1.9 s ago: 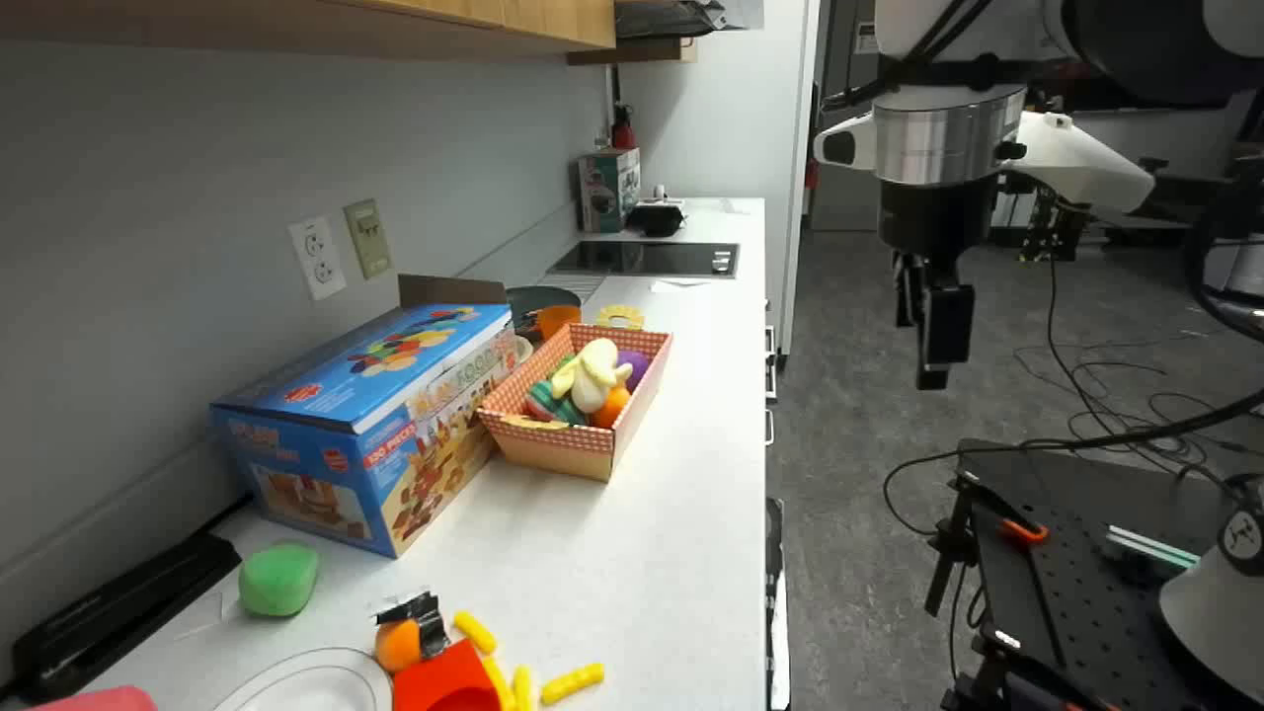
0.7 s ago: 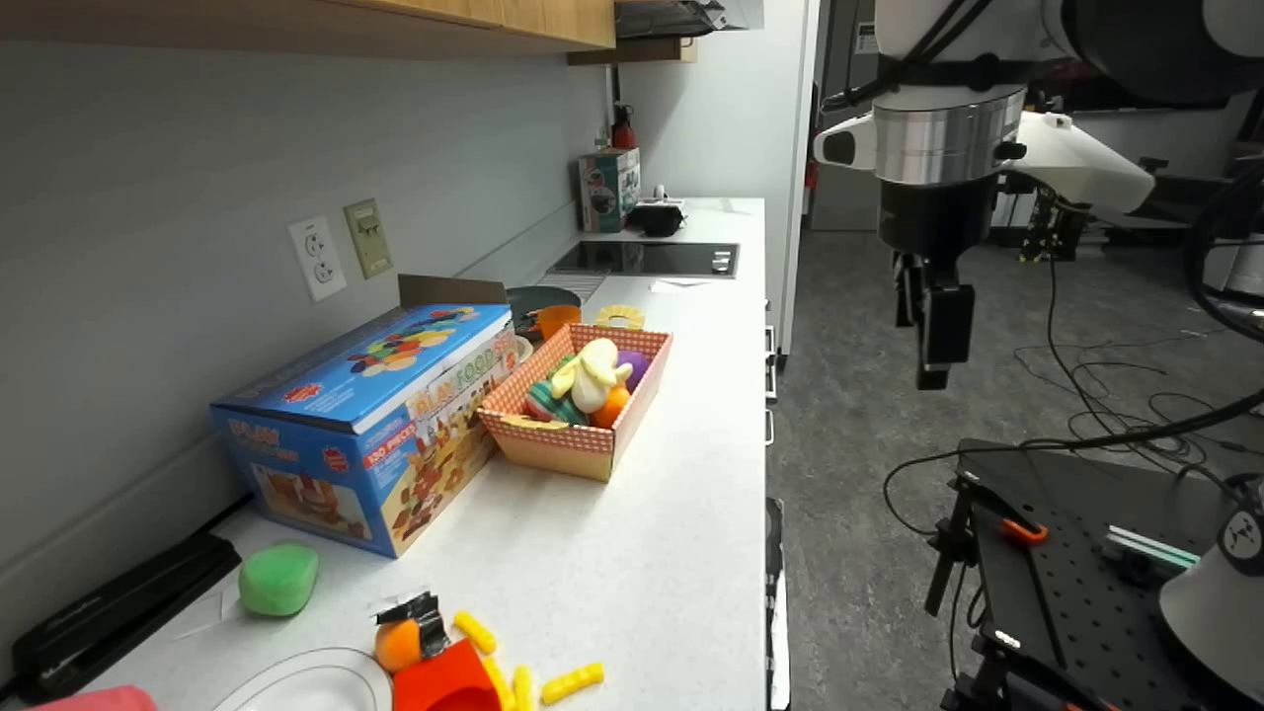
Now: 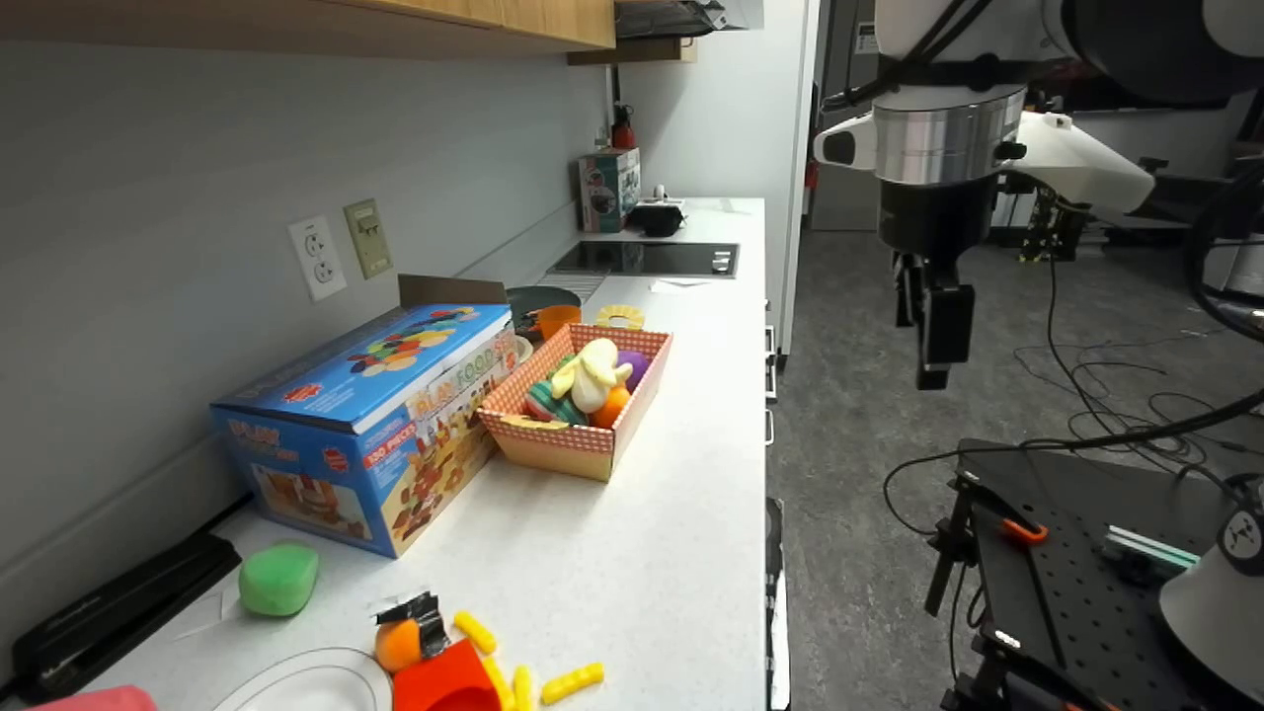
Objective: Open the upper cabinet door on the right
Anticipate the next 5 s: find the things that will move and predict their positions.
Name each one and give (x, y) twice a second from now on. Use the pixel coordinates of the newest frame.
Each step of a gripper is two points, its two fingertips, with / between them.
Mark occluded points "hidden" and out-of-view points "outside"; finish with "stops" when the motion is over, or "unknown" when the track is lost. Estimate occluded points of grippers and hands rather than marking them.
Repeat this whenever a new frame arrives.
gripper: (906, 324)/(927, 383) (903, 323)/(922, 382) (884, 317)/(896, 375) (884, 317)/(896, 375) (880, 307)/(889, 367) (894, 252)/(912, 307) (899, 240)/(918, 290) (899, 233)/(916, 284) (905, 165)/(923, 216) stops

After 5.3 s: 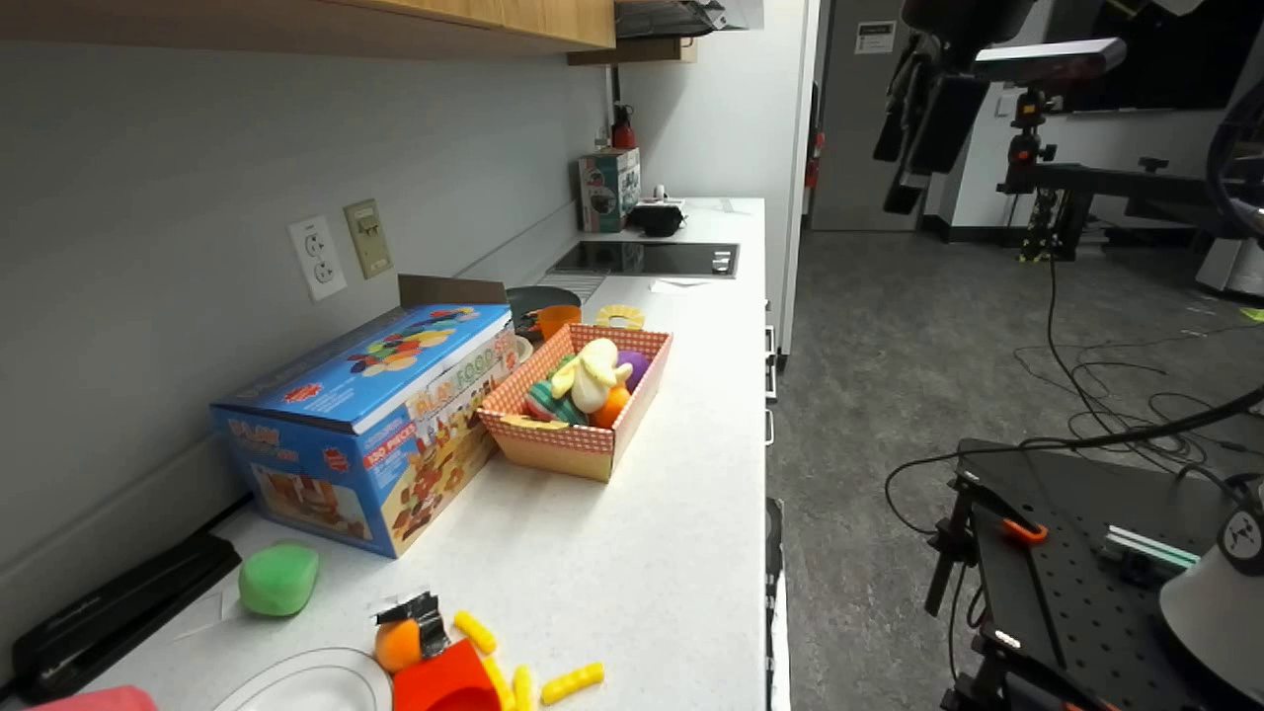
gripper: (884, 157)/(894, 207) (843, 153)/(848, 202) (841, 154)/(846, 204) (841, 155)/(846, 205) (874, 80)/(888, 128) outside/(913, 26) outside/(912, 27) outside/(912, 27) outside outside outside

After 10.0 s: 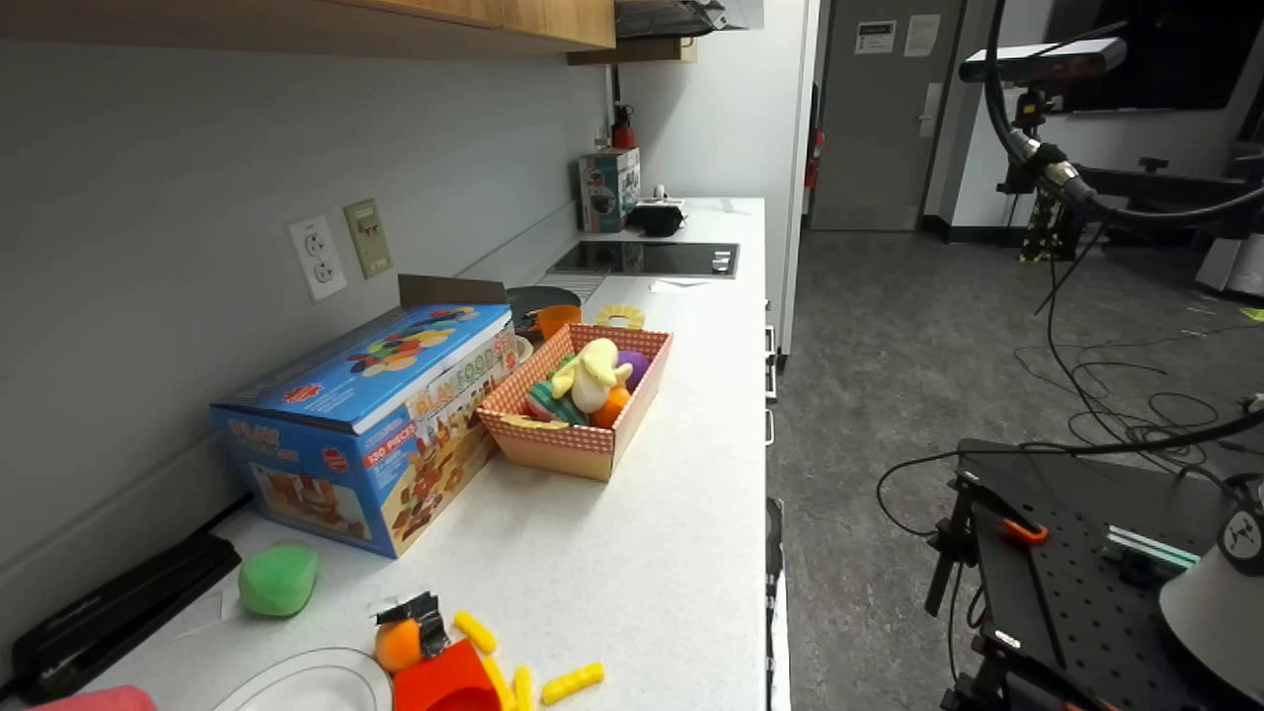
wooden cabinet door: (561, 18) (561, 18) (561, 18) (561, 18) (561, 18) (561, 18) (561, 18) (561, 18) (561, 18) (582, 18) (612, 18)

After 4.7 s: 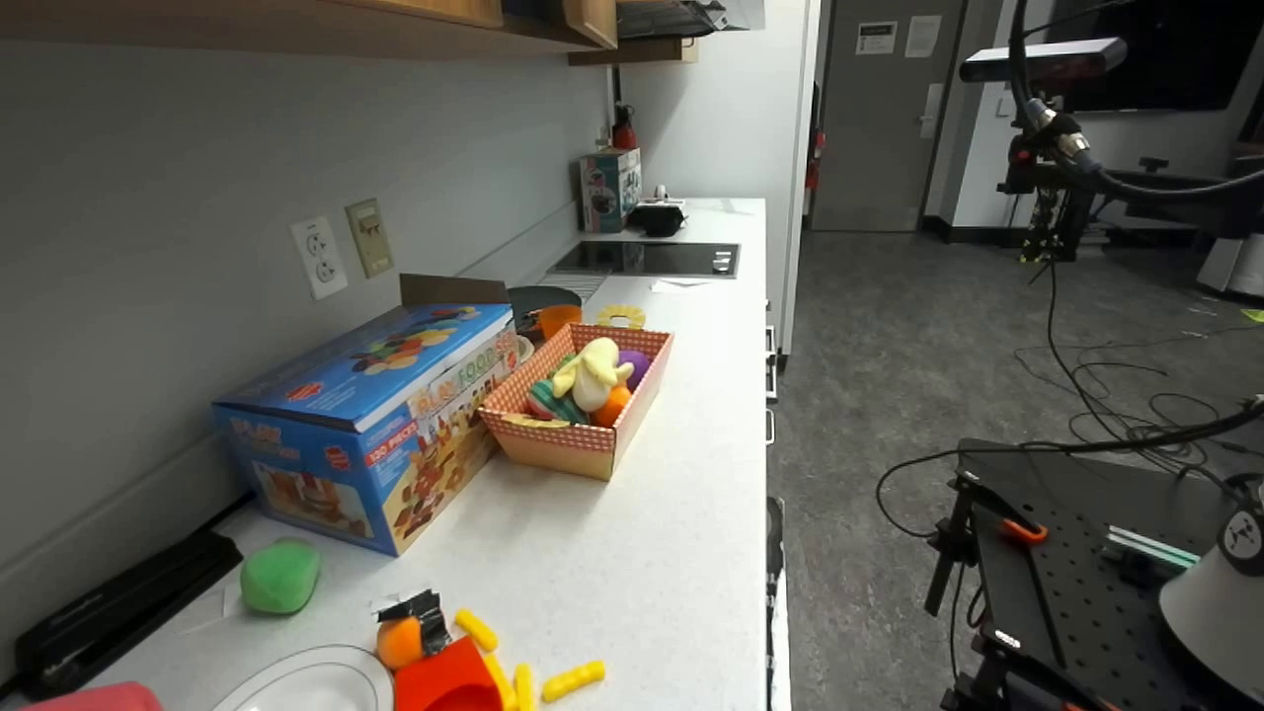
wooden cabinet door: (589, 18) (624, 18) (653, 18) (662, 18) (670, 18) (680, 18) (691, 18) (705, 18) stops

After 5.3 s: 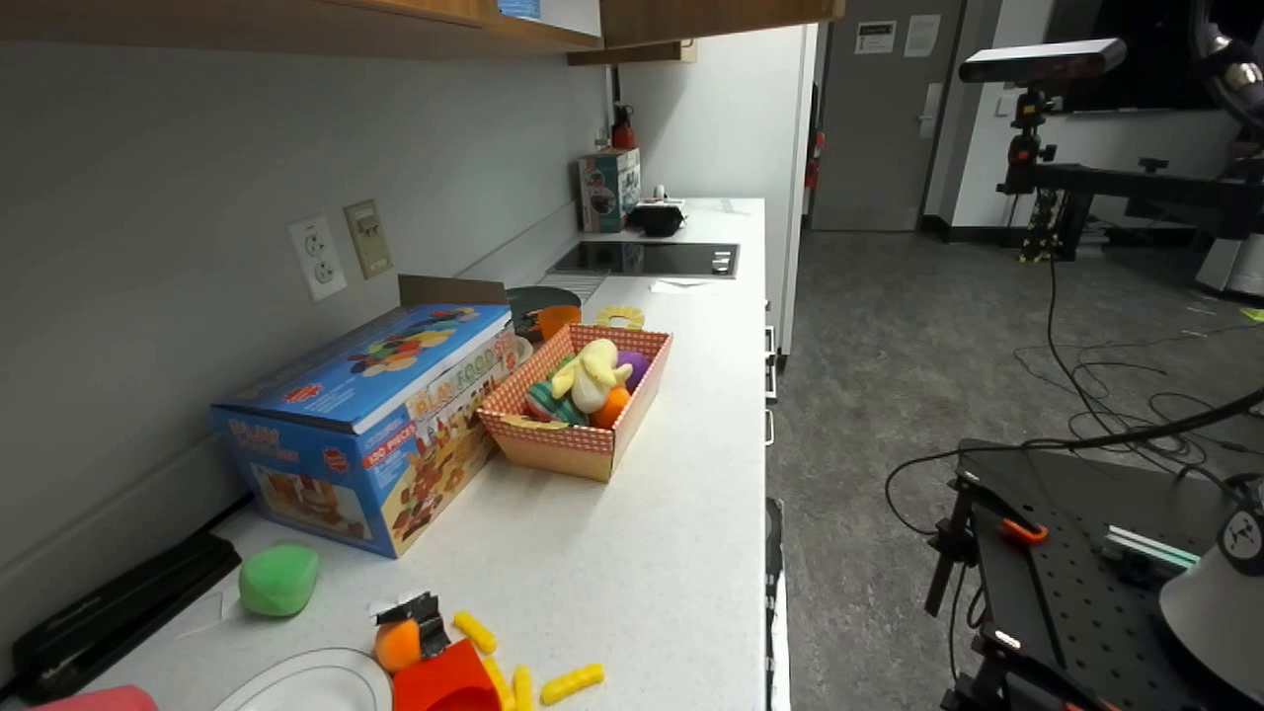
wooden cabinet door: (713, 18) (721, 18) (730, 18) (742, 18) stops

